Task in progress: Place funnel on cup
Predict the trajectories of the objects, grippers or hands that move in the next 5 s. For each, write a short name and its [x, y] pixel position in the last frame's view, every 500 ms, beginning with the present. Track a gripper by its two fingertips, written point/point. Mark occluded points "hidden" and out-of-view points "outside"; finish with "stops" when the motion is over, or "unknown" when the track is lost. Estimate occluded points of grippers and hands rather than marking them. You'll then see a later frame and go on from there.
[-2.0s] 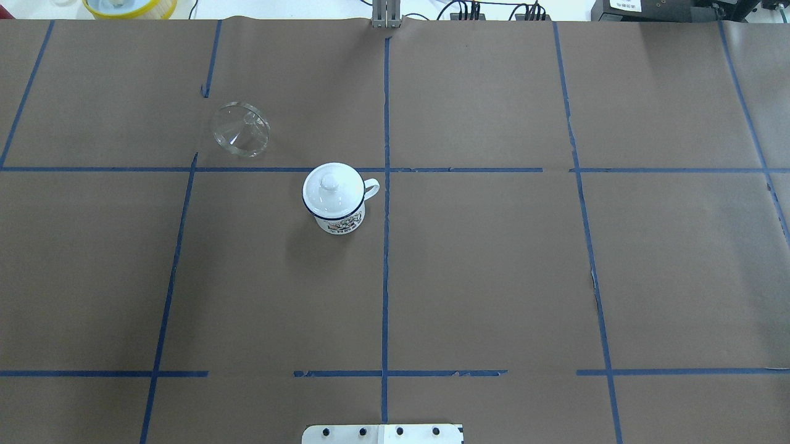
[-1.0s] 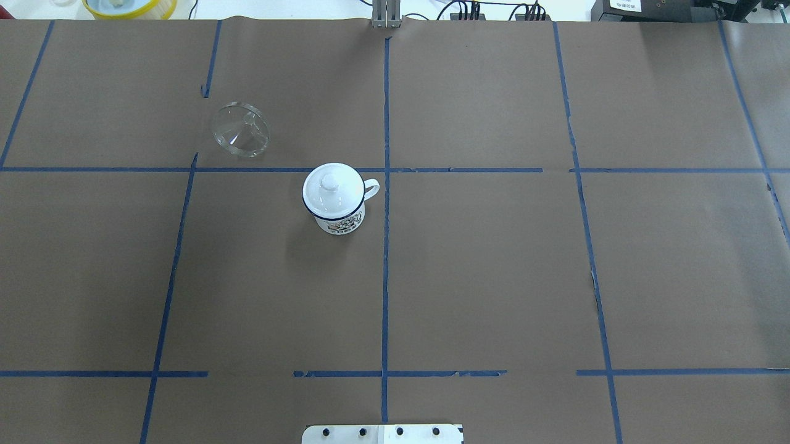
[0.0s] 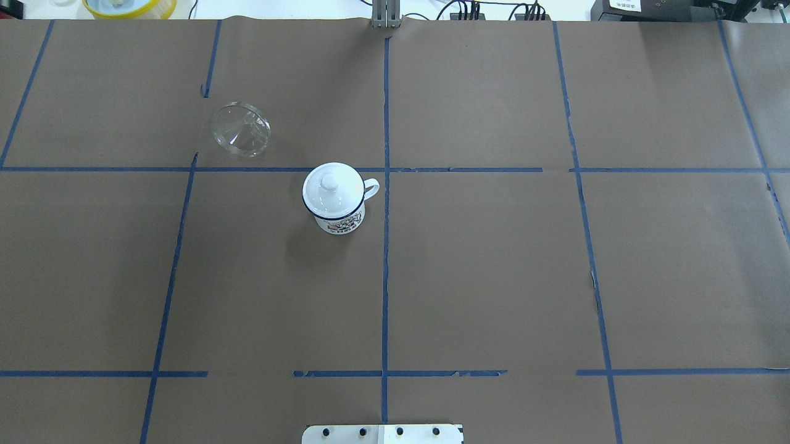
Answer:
robot's left gripper: outside/[25, 13] [150, 52]/[203, 44] [277, 100]/[328, 86] [315, 155]/[363, 139] [305, 168]/[352, 152] [306, 179]/[353, 164] [310, 186]/[355, 172] [309, 188]/[353, 174] [311, 188]/[350, 175] [322, 183]/[340, 177] [315, 183]/[335, 177]

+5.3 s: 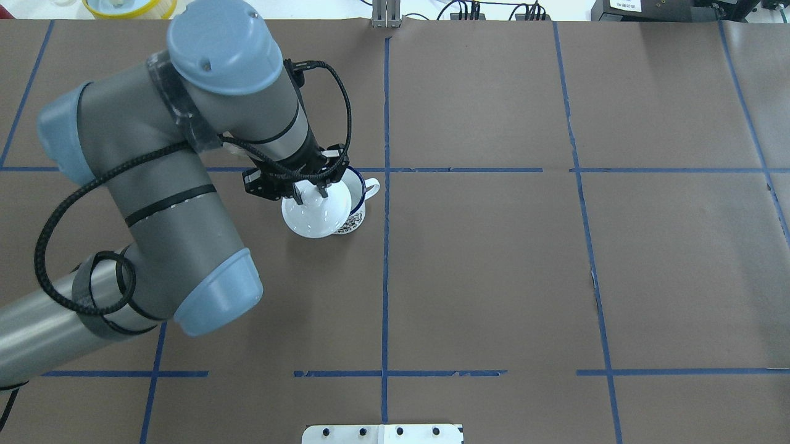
white enamel lid with knob: [316, 205] [326, 268] [331, 310] stops
robot's left gripper: [303, 197]/[324, 191] [316, 272]/[337, 266] [321, 307]/[339, 301] [318, 310]/[337, 303] [300, 290]/[349, 276] [239, 165]/[293, 154] [205, 100]/[251, 75] [224, 96]/[242, 54] [239, 123]/[251, 82] [241, 123]/[248, 87] [240, 115]/[245, 90]

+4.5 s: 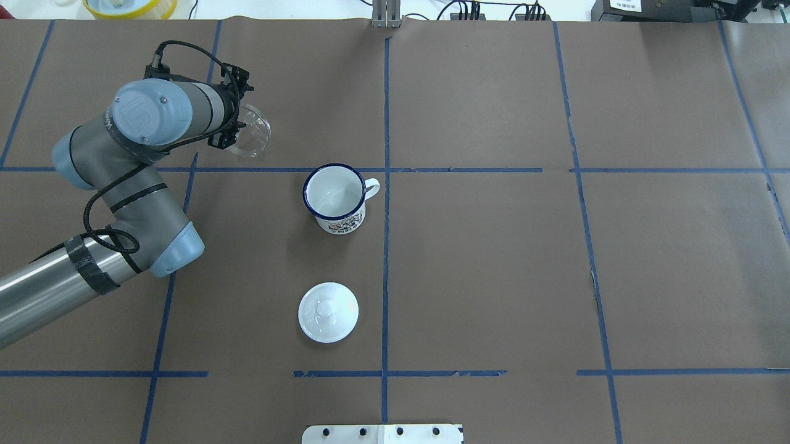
clear glass funnel: [241, 128] [241, 128] [243, 128] [242, 114] [239, 102] [241, 88] hidden hidden hidden hidden hidden
robot's left gripper: [241, 124]/[249, 88] [240, 115]/[245, 90] [240, 112]/[243, 96] [243, 85]/[243, 83] [234, 57]/[235, 56] [258, 61]/[260, 59] [324, 95]/[326, 94] [351, 139]/[353, 138] [357, 167]/[358, 166] [355, 181]/[356, 180] [357, 181]/[358, 180]

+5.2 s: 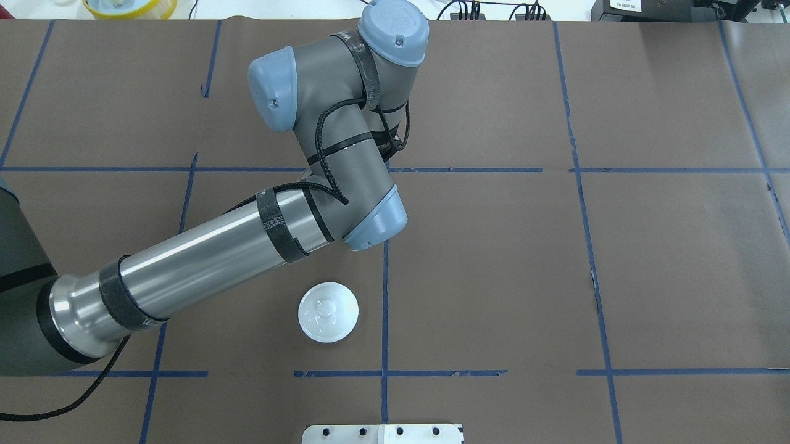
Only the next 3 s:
robot's left gripper: [357, 180]/[359, 180] [343, 165]/[373, 154] [217, 110]/[276, 104] outside/[18, 69] outside outside outside

